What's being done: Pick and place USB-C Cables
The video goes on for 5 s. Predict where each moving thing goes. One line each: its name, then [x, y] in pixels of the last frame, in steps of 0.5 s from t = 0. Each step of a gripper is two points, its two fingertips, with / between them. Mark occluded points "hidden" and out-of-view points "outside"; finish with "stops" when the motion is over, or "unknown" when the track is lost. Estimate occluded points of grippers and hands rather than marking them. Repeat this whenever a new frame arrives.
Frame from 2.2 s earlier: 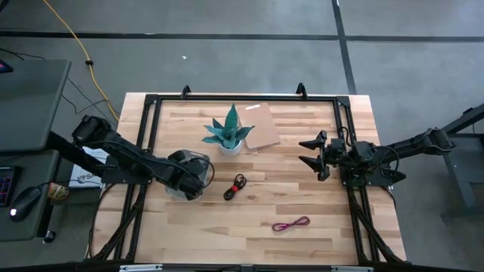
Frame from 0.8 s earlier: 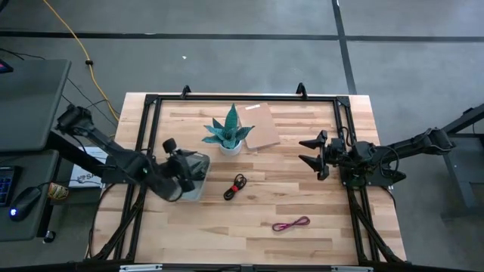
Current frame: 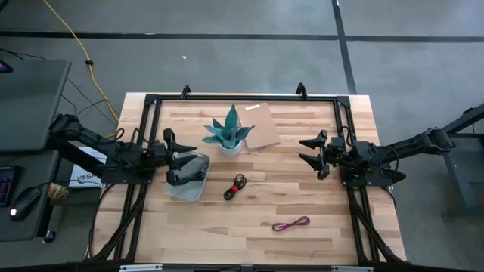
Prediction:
robot's right gripper: [299, 154]/[299, 142] [299, 155]/[299, 143] [304, 169]/[298, 156] [281, 208]/[275, 193] [282, 234]/[279, 219] [285, 240]/[284, 226] [287, 235]/[287, 222] [287, 234]/[287, 220] [287, 227]/[287, 222] [288, 224]/[288, 224] [304, 208]/[304, 208]

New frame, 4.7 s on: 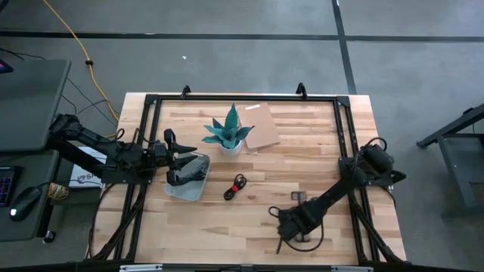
pink coiled cable: hidden hidden [278, 194] [256, 179] [252, 176] [252, 176] [249, 179] [240, 183] [236, 184] stops
robot's left gripper: [197, 150]/[198, 156] [197, 151]/[198, 156] [197, 150]/[198, 156] [197, 150]/[198, 156] [197, 150]/[198, 155] [206, 168]/[206, 174] [227, 176]/[225, 189] [239, 180]/[238, 196] [240, 180]/[239, 192] [240, 185]/[239, 185] [240, 184]/[240, 184]
robot's right gripper: [296, 218]/[296, 218] [306, 206]/[306, 206] [272, 197]/[272, 197] [245, 178]/[245, 178] [244, 177]/[244, 177] [244, 177]/[244, 177] [245, 180]/[245, 179] [234, 186]/[234, 186] [231, 187]/[231, 187] [231, 187]/[231, 184] [231, 191]/[230, 177]

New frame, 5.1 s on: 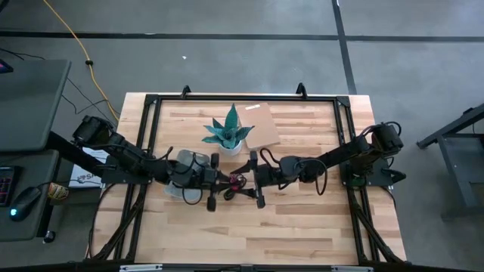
pink coiled cable: [233, 182] [215, 163] [191, 151] [187, 149] [187, 150] [188, 151] [193, 161] [197, 169] stops
robot's left gripper: [240, 183]/[240, 183] [222, 166]/[222, 166] [197, 152]/[197, 152] [195, 153]/[195, 153] [196, 154]/[196, 154] [196, 158]/[196, 158] [192, 171]/[192, 171] [187, 179]/[187, 179] [187, 178]/[188, 179] [191, 176]/[192, 177] [191, 175]/[192, 178]
robot's right gripper: [231, 190]/[229, 174] [240, 186]/[239, 169] [245, 178]/[247, 162] [260, 167]/[266, 152] [288, 163]/[289, 149] stops

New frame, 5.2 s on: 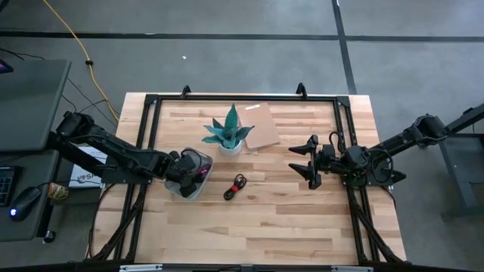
robot's left gripper: [190, 173]/[193, 178] [191, 172]/[194, 179] [210, 160]/[212, 168] [209, 157]/[209, 167] stops
robot's right gripper: [288, 164]/[288, 149] [288, 164]/[288, 149] [288, 164]/[288, 150] [288, 164]/[288, 150] [288, 163]/[288, 149] [275, 176]/[275, 161] [244, 198]/[244, 183] [234, 192]/[232, 179] [237, 199]/[234, 185] [234, 198]/[231, 185] [236, 195]/[234, 186]

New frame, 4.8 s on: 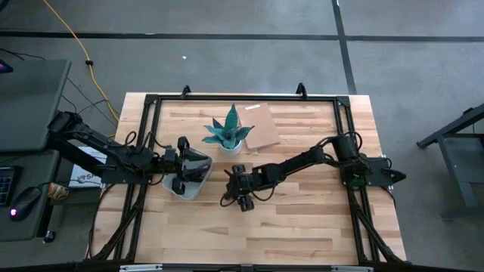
black cable with red strap: [235, 187] [248, 181] [260, 175] [273, 169] [270, 167] [268, 165] [240, 173] [237, 178] stops
robot's left gripper: [208, 159]/[207, 169] [208, 159]/[207, 169] [207, 161]/[207, 171] [207, 157]/[207, 167] [207, 152]/[208, 161] [208, 153]/[208, 163] [226, 162]/[227, 173] [232, 177]/[231, 188] [233, 178]/[231, 188] [233, 179]/[232, 180] [233, 177]/[233, 177]
robot's right gripper: [235, 197]/[233, 184] [243, 189]/[242, 187] [269, 174]/[269, 172] [270, 172]/[269, 169] [266, 170]/[266, 167] [265, 168]/[265, 165] [239, 175]/[238, 172] [232, 184]/[232, 181] [232, 183]/[232, 179] [233, 184]/[232, 180] [233, 186]/[233, 176]

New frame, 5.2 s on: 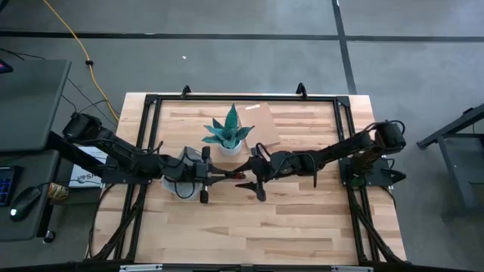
black cable with red strap: [235, 176] [211, 161] [201, 165] [198, 164] [198, 164] hidden hidden hidden hidden [198, 164] [198, 164]
robot's left gripper: [231, 175]/[231, 175] [209, 161]/[209, 161] [199, 165]/[199, 165] [192, 166]/[192, 166] [194, 166]/[196, 168] [195, 163]/[199, 169] [216, 168]/[218, 177] [224, 169]/[224, 178] [203, 159]/[202, 168] [200, 149]/[201, 158] [201, 156]/[200, 164]
robot's right gripper: [235, 186]/[234, 173] [245, 177]/[247, 163] [246, 173]/[250, 159] [247, 173]/[250, 160] [247, 174]/[250, 161] [247, 174]/[250, 161] [247, 174]/[250, 161] [248, 174]/[252, 161] [262, 168]/[266, 154] [281, 152]/[285, 141] [281, 153]/[284, 140]

